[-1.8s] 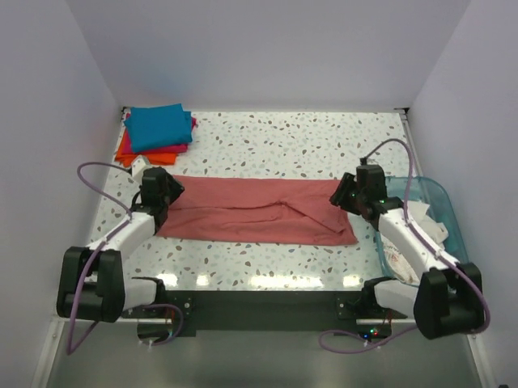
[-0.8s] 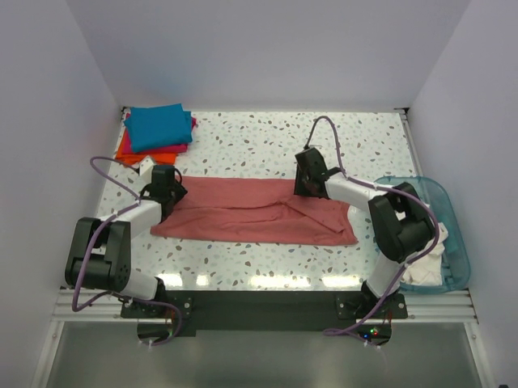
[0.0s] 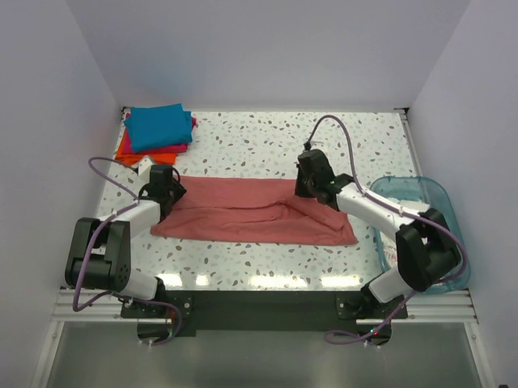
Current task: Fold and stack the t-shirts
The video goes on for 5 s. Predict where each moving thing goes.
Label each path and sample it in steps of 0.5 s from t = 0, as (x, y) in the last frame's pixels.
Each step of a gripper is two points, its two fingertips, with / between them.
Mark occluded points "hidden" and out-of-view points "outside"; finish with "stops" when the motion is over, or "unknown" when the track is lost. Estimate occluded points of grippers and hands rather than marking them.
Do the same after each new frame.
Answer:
salmon red t-shirt: (257, 210) (257, 210) (257, 210) (257, 210) (257, 210) (257, 209) (257, 206) (254, 196) (258, 191) (263, 194) (264, 194)
robot's left gripper: (173, 193)/(180, 187) (175, 194)/(182, 188) (176, 191)/(184, 185) (177, 191)/(185, 185) (177, 191)/(184, 185) (176, 190)/(184, 184) (184, 192)/(191, 187) (193, 205)/(197, 202) (235, 229)/(241, 227) (240, 213)/(245, 213) (240, 239)/(244, 240)
robot's right gripper: (298, 188)/(298, 188) (278, 216)/(286, 214) (313, 189)/(324, 190) (310, 212)/(315, 212) (305, 232)/(311, 231) (309, 232)/(314, 232) (308, 219)/(312, 219) (306, 178)/(311, 179) (288, 144)/(306, 142) (290, 137)/(310, 135) (287, 147)/(300, 145)

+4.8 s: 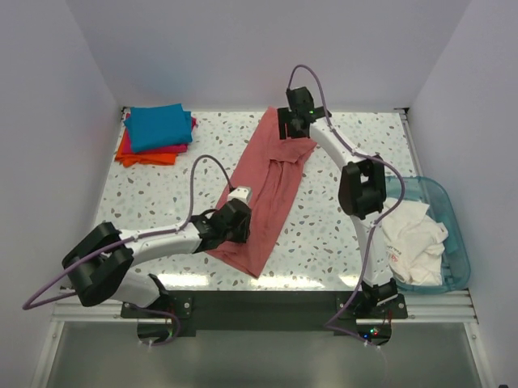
salmon red t-shirt: (263, 194) (266, 194) (268, 194) (267, 194) (266, 194) (268, 196) (271, 199) (274, 202) stops
robot's left gripper: (240, 230)/(249, 232) (241, 242)/(241, 242) (251, 250)/(252, 250) (246, 248)/(252, 250) (226, 232)/(233, 233) (234, 244)/(236, 245) (244, 256)/(249, 257) (239, 249)/(246, 251) (234, 253)/(241, 255) stops
robot's right gripper: (285, 136)/(303, 134) (290, 148)/(302, 146) (288, 145)/(308, 139) (296, 139)/(312, 139) (277, 235)/(285, 233) (285, 251)/(294, 249) (305, 244)/(319, 243) (272, 208)/(275, 207) (279, 201)/(284, 201) stops

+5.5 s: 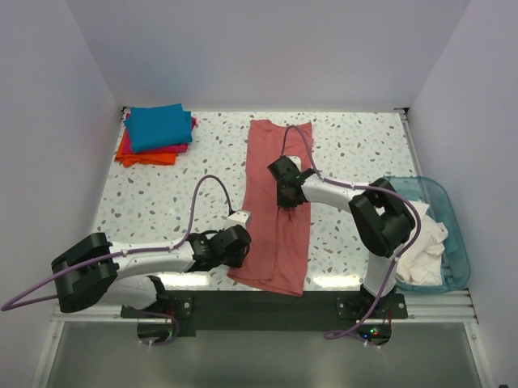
salmon red t-shirt: (275, 208) (275, 209) (275, 209) (275, 209) (275, 209) (274, 211) (274, 204) (275, 191) (276, 185) stops
robot's left gripper: (236, 254)/(243, 256) (237, 255)/(241, 256) (229, 259)/(235, 261) (222, 272)/(237, 275) (226, 273)/(237, 275) (235, 278)/(235, 278) (238, 276)/(238, 276) (242, 218)/(242, 218) (248, 192)/(248, 192) (239, 177)/(251, 175) (247, 178)/(248, 178)
robot's right gripper: (285, 204)/(285, 204) (282, 207)/(284, 207) (291, 213)/(304, 213) (299, 276)/(312, 278) (296, 282)/(309, 287) (301, 288)/(301, 288) (309, 277)/(309, 277) (309, 224)/(309, 224) (305, 196)/(305, 196) (303, 175)/(316, 179) (290, 195)/(300, 195)

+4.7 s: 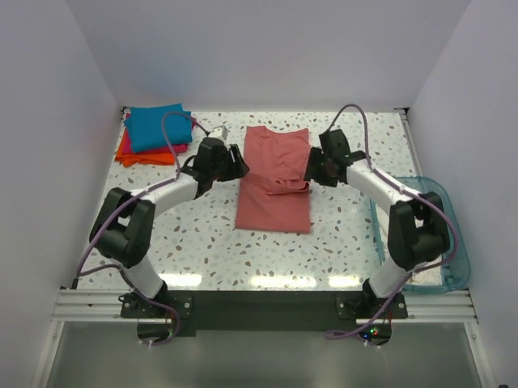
robot's left gripper: (235, 172)/(248, 169) (258, 195)/(258, 195) (257, 205)/(259, 205) (253, 187)/(259, 187) (247, 181)/(250, 181) (244, 179)/(247, 179) (236, 180)/(247, 176) (225, 227)/(237, 224) (230, 228)/(240, 225) (239, 224)/(241, 223) (235, 229)/(235, 229)
robot's right gripper: (305, 179)/(319, 183) (289, 197)/(297, 197) (292, 172)/(301, 173) (295, 169)/(306, 171) (296, 183)/(306, 184) (300, 182)/(310, 185) (303, 182)/(318, 186) (308, 225)/(322, 230) (302, 227)/(313, 232) (303, 227)/(307, 229) (306, 232)/(306, 232)

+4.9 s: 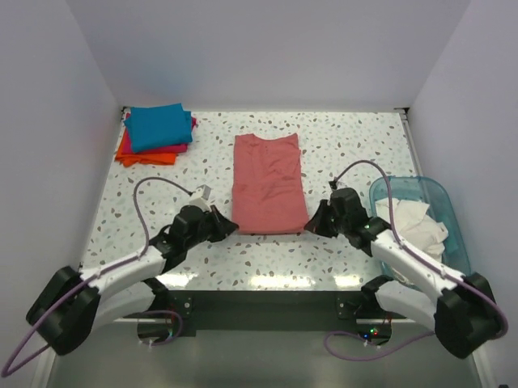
salmon red t-shirt: (268, 186) (270, 206) (272, 192) (267, 186) (266, 184) (266, 184) (269, 183) (234, 148) (212, 137) (195, 124) (188, 106)
robot's left gripper: (236, 226)/(236, 226) (228, 238)/(228, 238) (233, 177)/(233, 177) (220, 156)/(238, 149) (216, 172)/(236, 166) (227, 183)/(246, 179) (246, 180)/(246, 180) (217, 128)/(217, 128) (194, 114)/(194, 114) (181, 100)/(181, 100) (178, 82)/(179, 82)
robot's right gripper: (306, 228)/(306, 228) (315, 242)/(315, 242) (312, 178)/(312, 178) (300, 152)/(316, 157) (293, 184)/(310, 186) (298, 184)/(305, 185) (293, 180)/(308, 183) (291, 161)/(309, 164) (279, 165)/(298, 166) (273, 152)/(292, 153) (274, 153)/(293, 154)

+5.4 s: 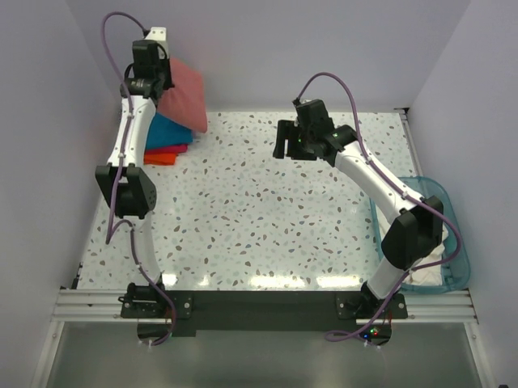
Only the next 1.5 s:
salmon red t-shirt: (183, 97) (161, 121) (156, 126) (156, 126)
robot's left gripper: (164, 77)/(164, 77) (122, 130)/(145, 119) (146, 112)/(172, 102) (211, 191)/(238, 195)
robot's right gripper: (275, 155)/(294, 155) (277, 164)/(297, 165) (282, 165)/(303, 165) (305, 188)/(326, 188)

